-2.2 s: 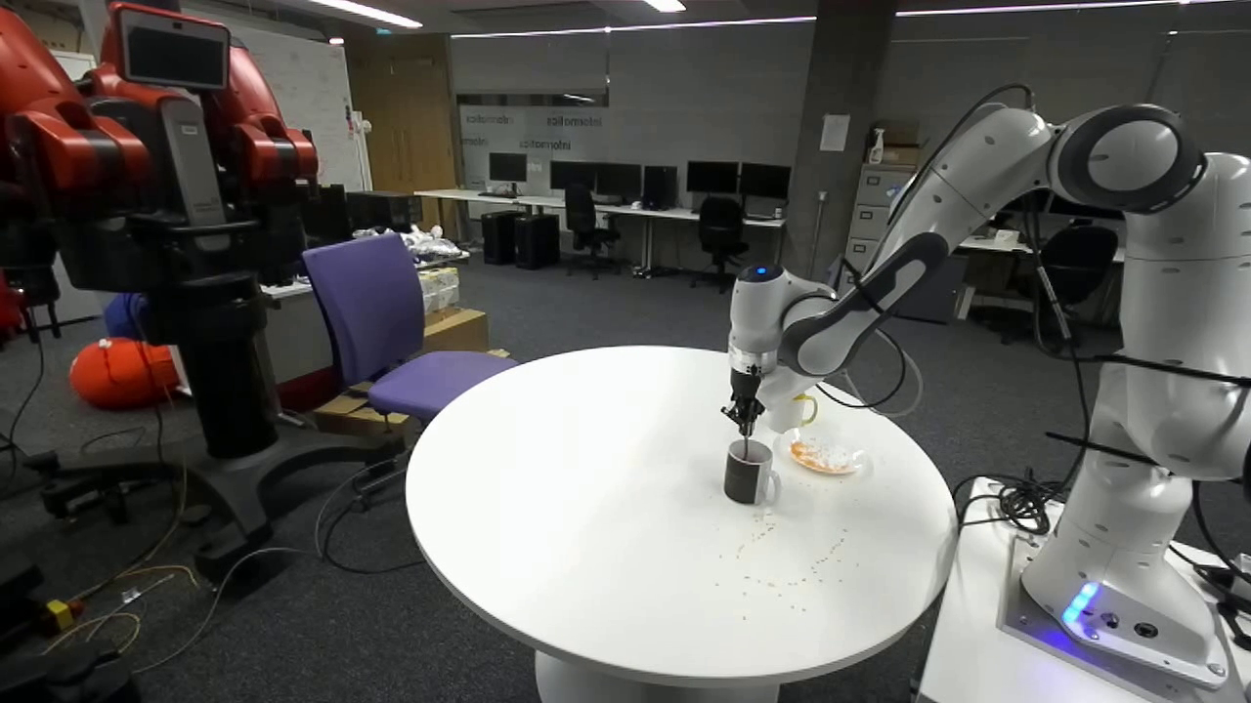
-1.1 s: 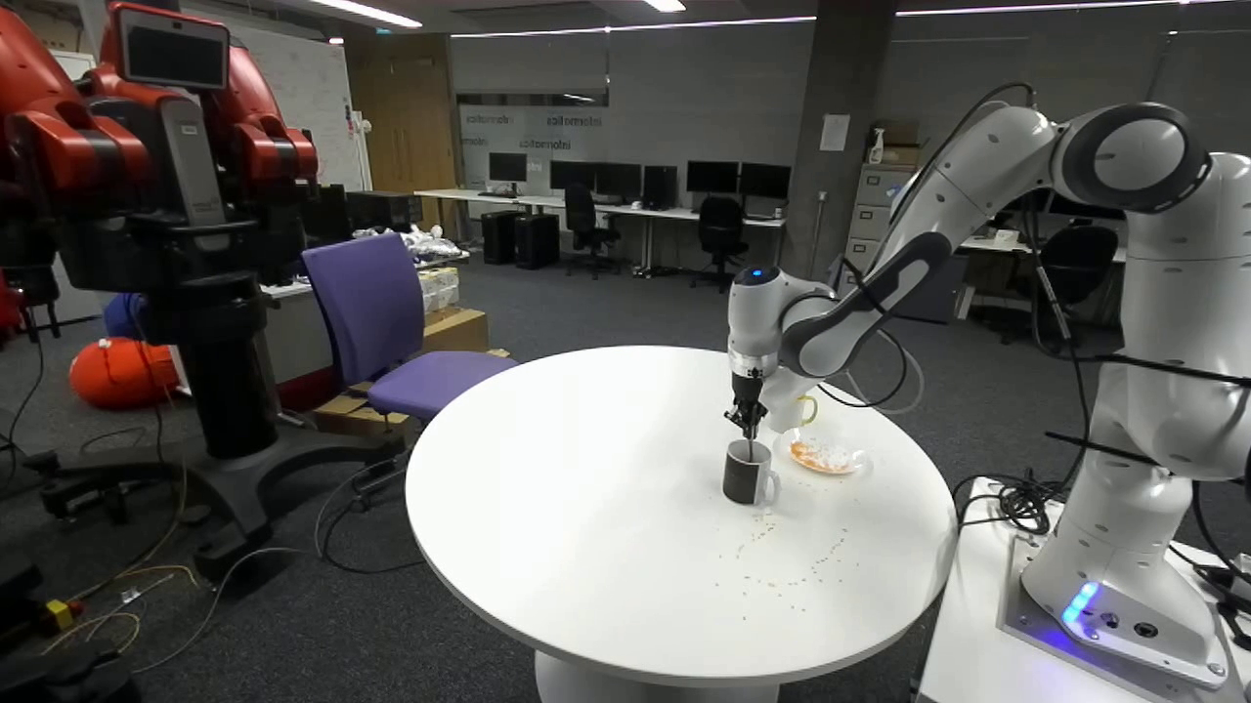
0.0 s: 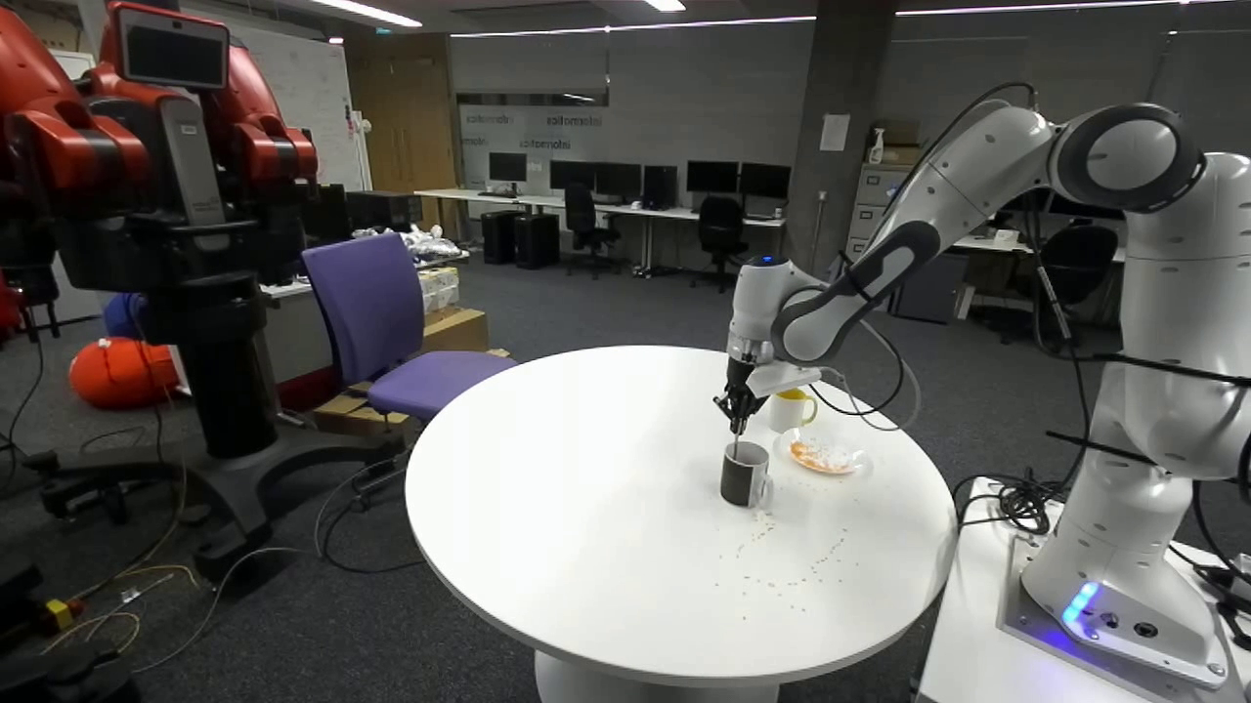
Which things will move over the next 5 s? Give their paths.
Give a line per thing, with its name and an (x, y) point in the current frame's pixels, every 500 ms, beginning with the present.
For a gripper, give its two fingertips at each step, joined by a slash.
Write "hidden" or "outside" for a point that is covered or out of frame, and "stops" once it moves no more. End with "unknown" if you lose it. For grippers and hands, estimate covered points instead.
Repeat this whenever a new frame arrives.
metal spoon: (735, 457) (745, 461) (743, 467) (739, 459) (733, 451) (729, 446) (727, 432) (731, 427) (736, 424) (739, 426) (736, 452)
gripper: (736, 432)/(735, 432) (746, 437)/(745, 437) (744, 443)/(743, 443) (741, 437)/(740, 438) (734, 428)/(734, 428) (732, 422)/(731, 422) (732, 410)/(731, 410) (730, 393)/(729, 393) (740, 400)/(739, 401) (742, 403)/(741, 403) (753, 400)/(732, 405)

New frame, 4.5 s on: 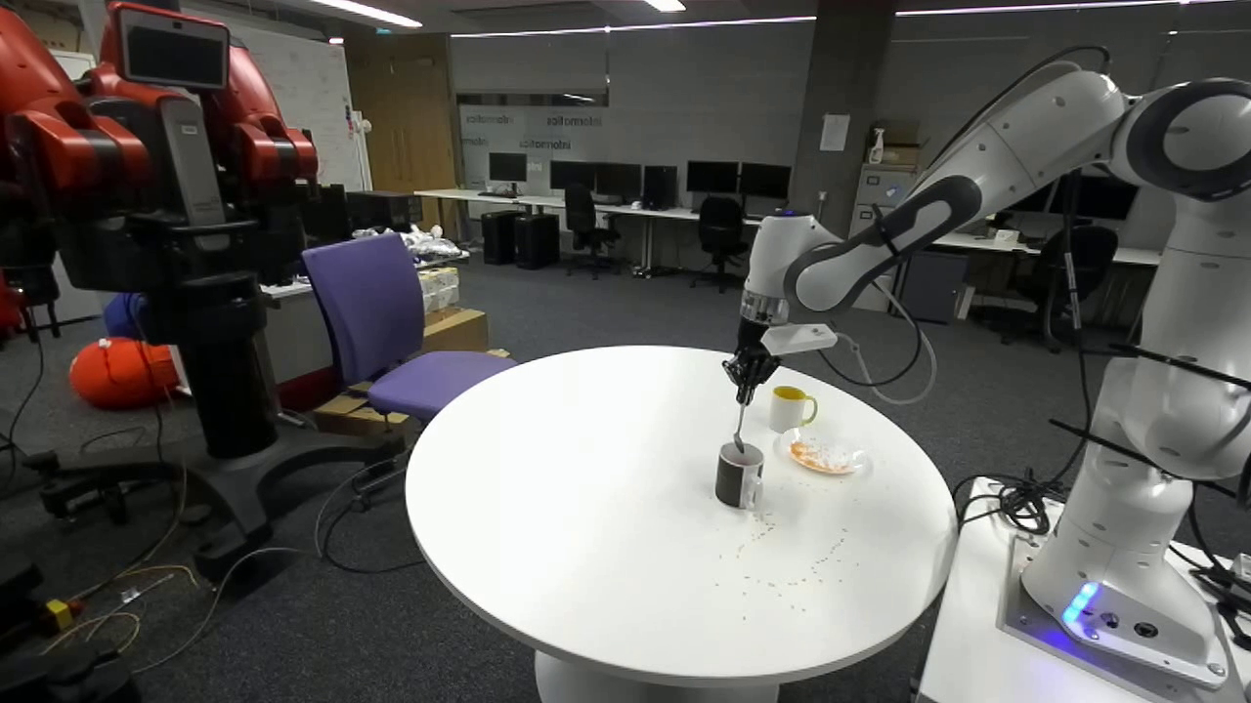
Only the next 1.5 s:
metal spoon: (739, 426) (736, 454) (735, 467) (735, 467)
gripper: (743, 403)/(741, 403) (753, 400)/(732, 405) (766, 385)/(730, 391) (796, 360)/(760, 371)

